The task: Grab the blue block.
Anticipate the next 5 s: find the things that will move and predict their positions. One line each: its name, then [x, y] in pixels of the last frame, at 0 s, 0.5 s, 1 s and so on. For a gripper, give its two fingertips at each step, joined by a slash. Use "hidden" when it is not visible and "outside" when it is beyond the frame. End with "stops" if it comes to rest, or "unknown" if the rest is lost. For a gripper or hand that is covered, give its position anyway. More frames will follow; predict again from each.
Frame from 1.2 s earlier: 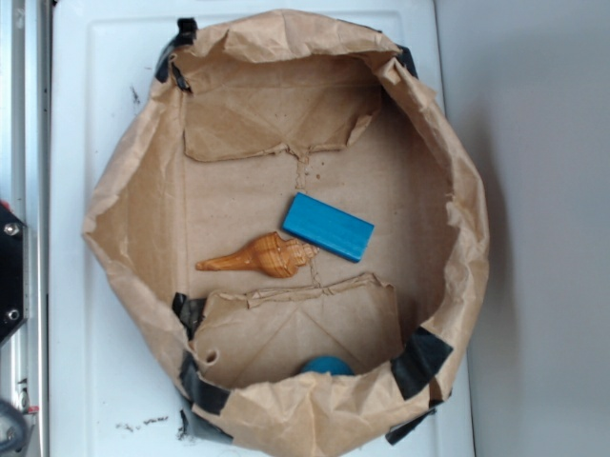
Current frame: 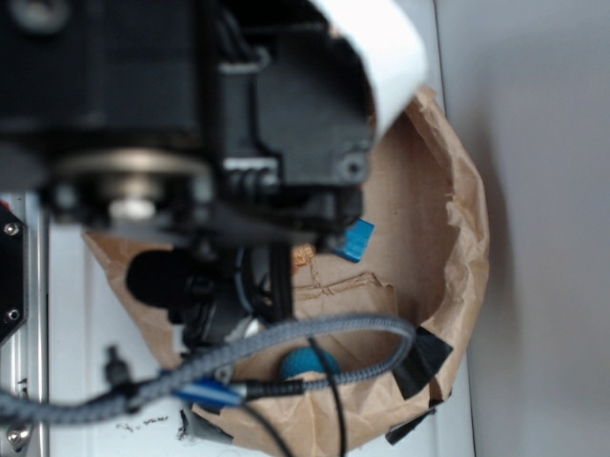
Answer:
blue dimpled ball: [309, 375] [310, 378] [311, 378] [311, 378] [311, 378] [312, 373] [314, 347] [306, 331] [283, 354] [259, 382] [280, 348]
black robot gripper: [224, 300]/[234, 171] [276, 272]/[289, 155] [332, 251]/[342, 146] [345, 243]/[353, 145] [323, 259]/[336, 167] [329, 283]/[350, 190] [348, 295]/[373, 202] [338, 293]/[363, 205] [321, 255]/[342, 167] [306, 199]/[320, 102] [313, 228]/[324, 131]

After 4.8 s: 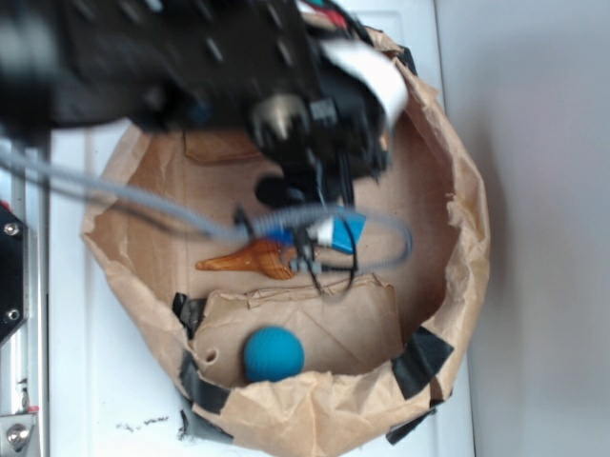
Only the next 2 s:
blue dimpled ball: [274, 355] [284, 343] [276, 352] [303, 319] [303, 319]
black robot gripper: [310, 209]/[321, 109] [323, 249]/[334, 155] [357, 257]/[370, 167] [352, 265]/[363, 179] [335, 262]/[347, 181]

